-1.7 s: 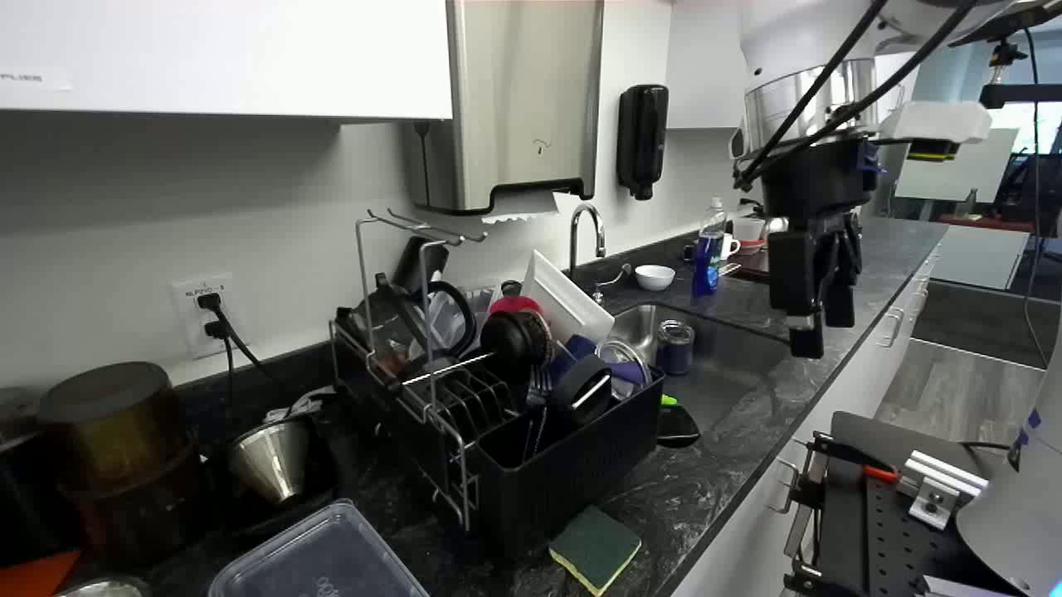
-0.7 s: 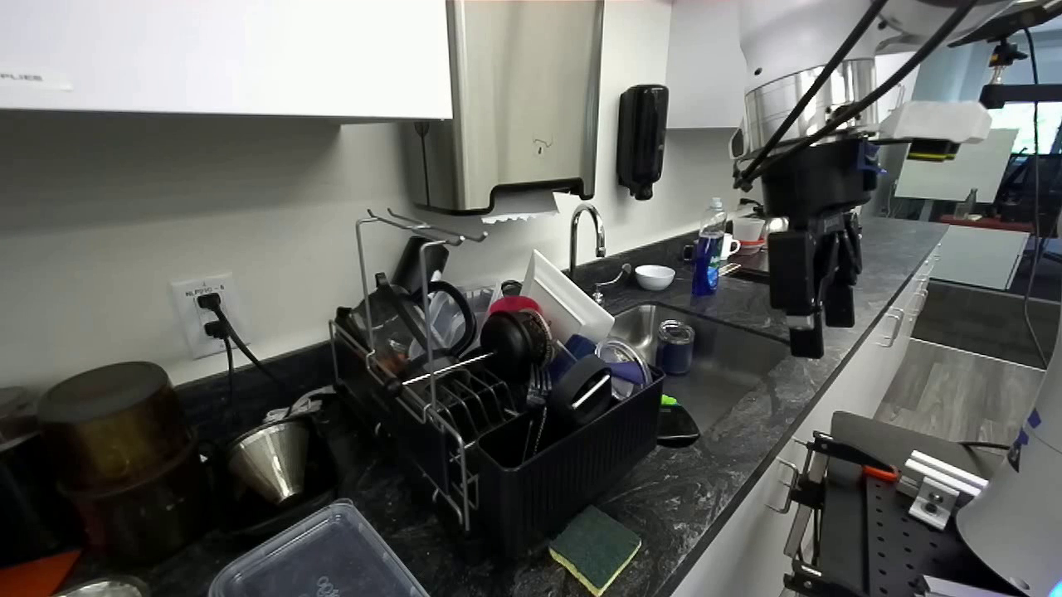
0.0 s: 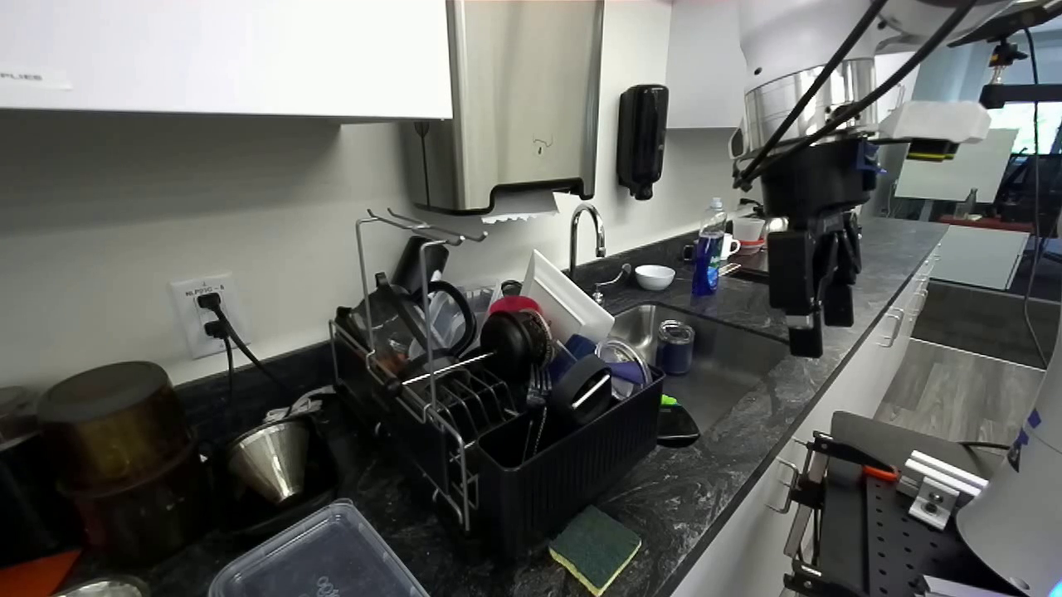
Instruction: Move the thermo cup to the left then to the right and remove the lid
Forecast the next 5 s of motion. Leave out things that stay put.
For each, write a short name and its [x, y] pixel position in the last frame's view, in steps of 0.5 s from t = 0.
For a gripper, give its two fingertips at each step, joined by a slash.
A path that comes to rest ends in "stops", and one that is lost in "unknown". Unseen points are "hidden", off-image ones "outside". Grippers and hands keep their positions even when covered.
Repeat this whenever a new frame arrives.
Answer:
gripper: [831, 325]/[805, 354] [804, 311]/[780, 335] [763, 302]/[736, 319] [721, 289]/[691, 301] [715, 282]/[686, 291] [716, 273]/[687, 278] [715, 272]/[686, 277] [715, 272]/[686, 277] [713, 271]/[682, 276] [665, 260]/[628, 259] [671, 261]/[630, 259]

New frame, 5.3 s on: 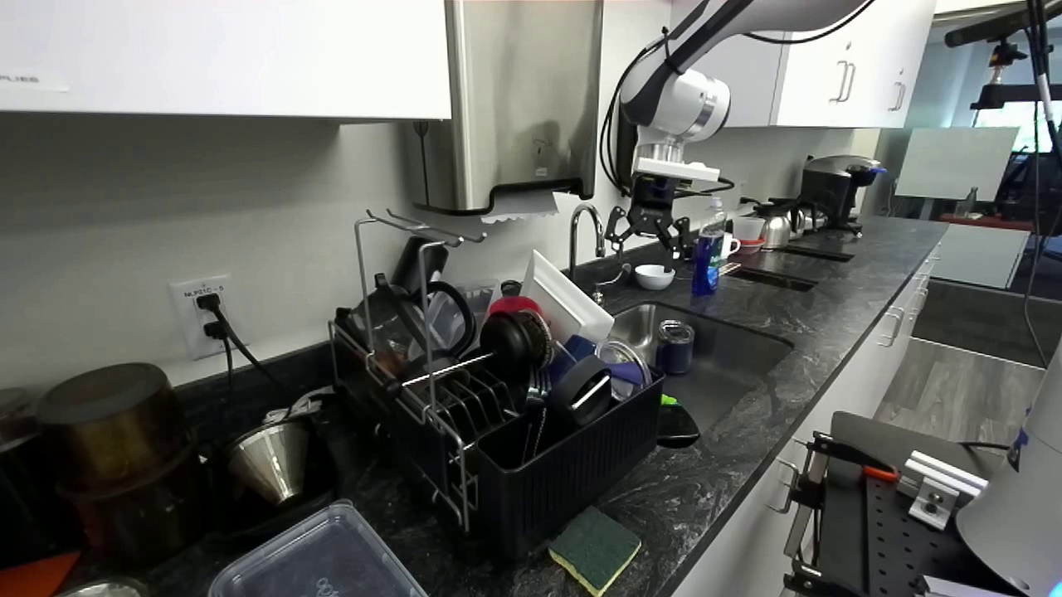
gripper: [666, 272]/[621, 266] [648, 296]/[604, 284] [668, 298]/[628, 285] [668, 298]/[627, 285] [670, 297]/[632, 283] [675, 314]/[639, 302] [675, 320]/[641, 311] [670, 327]/[639, 317] [671, 337]/[641, 328] stops

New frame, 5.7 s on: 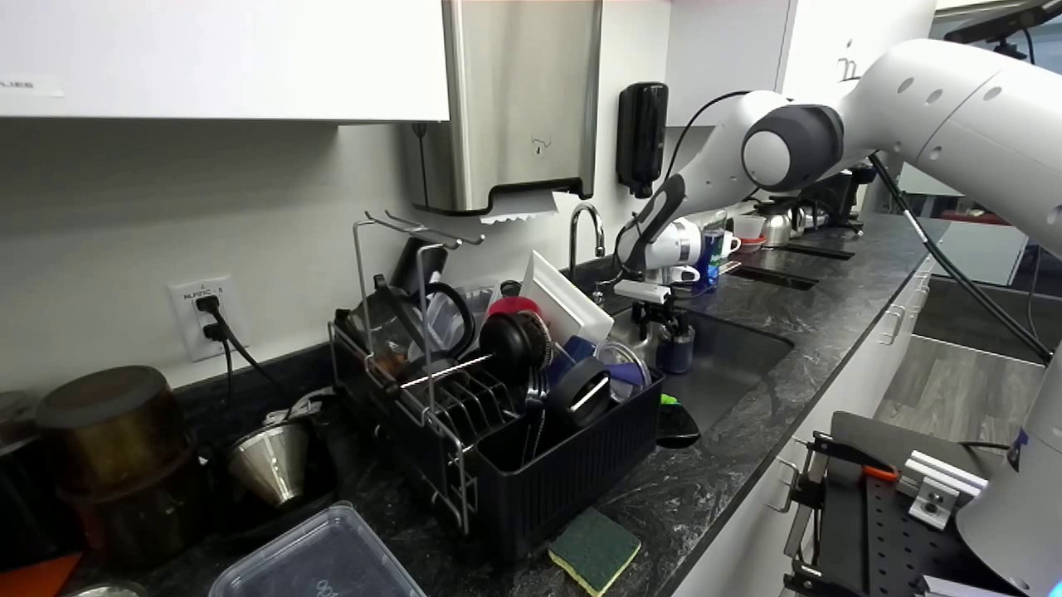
dark blue thermo cup with lid: [675, 348] [675, 348] [673, 347] [669, 345] [667, 347] [662, 356] [669, 365] [682, 370] [693, 375] [688, 384] [682, 388]
gripper: [674, 348]/[644, 340] [671, 351]/[643, 343] [662, 352]/[648, 348] [657, 350]/[652, 349] [655, 352]/[650, 351] [648, 360]/[643, 358] [651, 368]/[646, 366] [665, 373]/[660, 371] [677, 379]/[672, 376] [670, 387]/[664, 384] [660, 394]/[655, 391]

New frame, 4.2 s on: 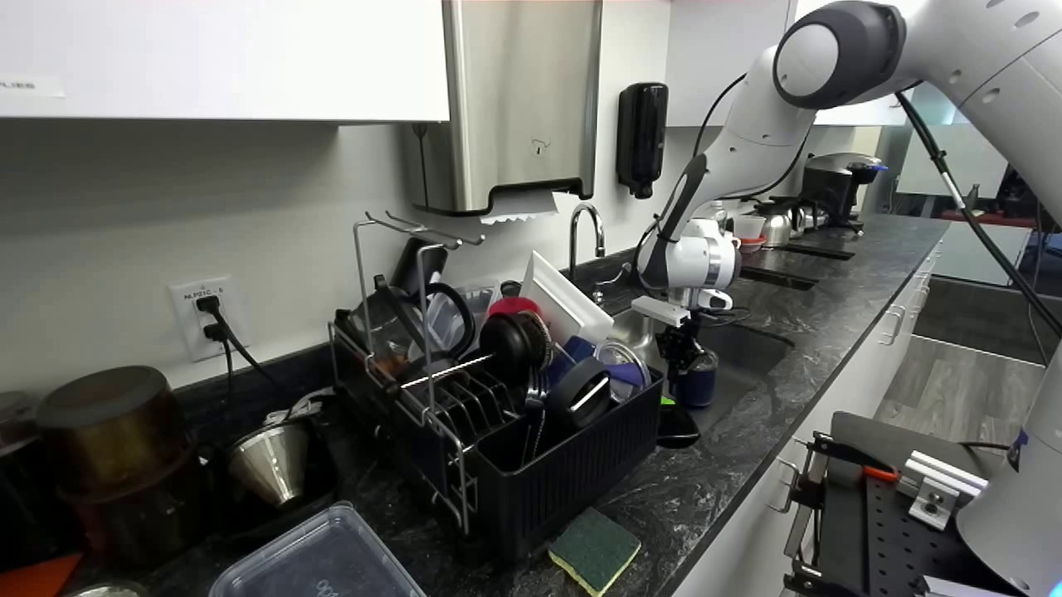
gripper: [677, 382]/[672, 379] [664, 390]/[658, 387] [661, 395]/[656, 392] [663, 396]/[658, 393] [668, 397]/[652, 388] [676, 382]/[646, 364] [687, 361]/[658, 342] [704, 341]/[678, 321] [694, 322]/[665, 303] [691, 307]/[656, 294] [695, 299]/[658, 289]

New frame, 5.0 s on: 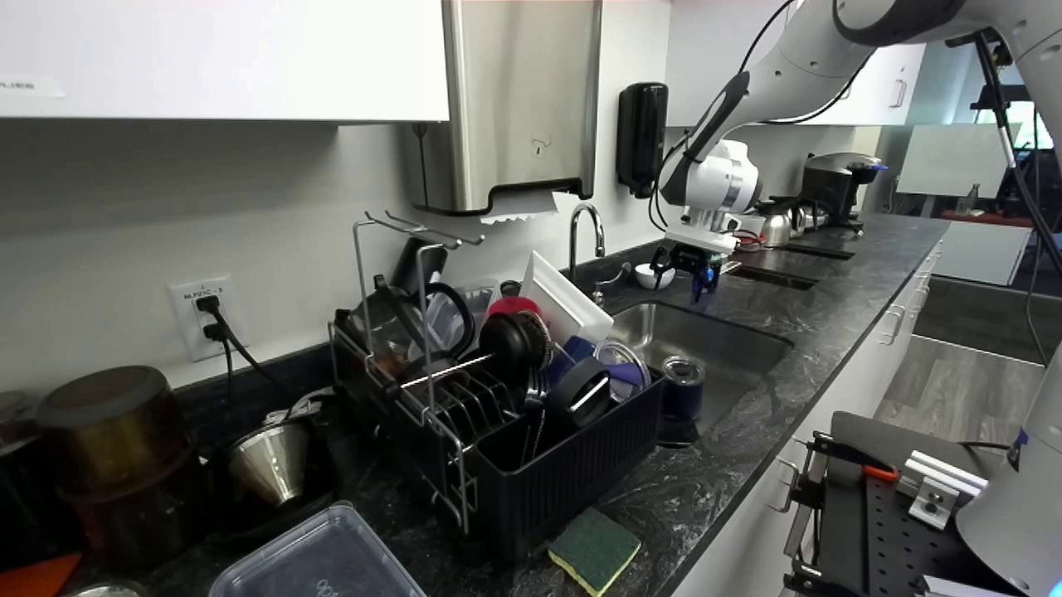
gripper: [695, 299]/[658, 289] [695, 296]/[659, 286] [700, 278]/[666, 273] [687, 284]/[659, 285] [680, 285]/[661, 292] [678, 293]/[666, 301] [671, 308]/[664, 314] [666, 325]/[663, 331] [672, 340]/[673, 345] stops

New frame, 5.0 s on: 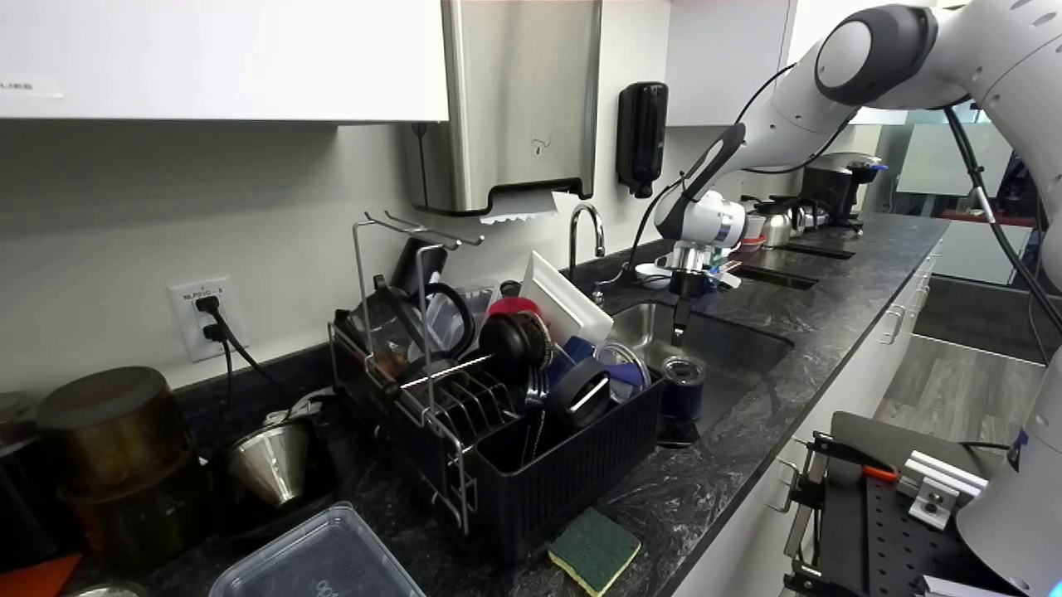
gripper: [676, 343]/[677, 347] [677, 348]/[685, 349] [673, 351]/[683, 350] [678, 355]/[690, 351] [677, 357]/[689, 353] [675, 359]/[688, 354] [675, 362]/[686, 358] [679, 365]/[683, 363] [681, 364]/[682, 364] [679, 357]/[680, 357] [675, 356]/[675, 356]

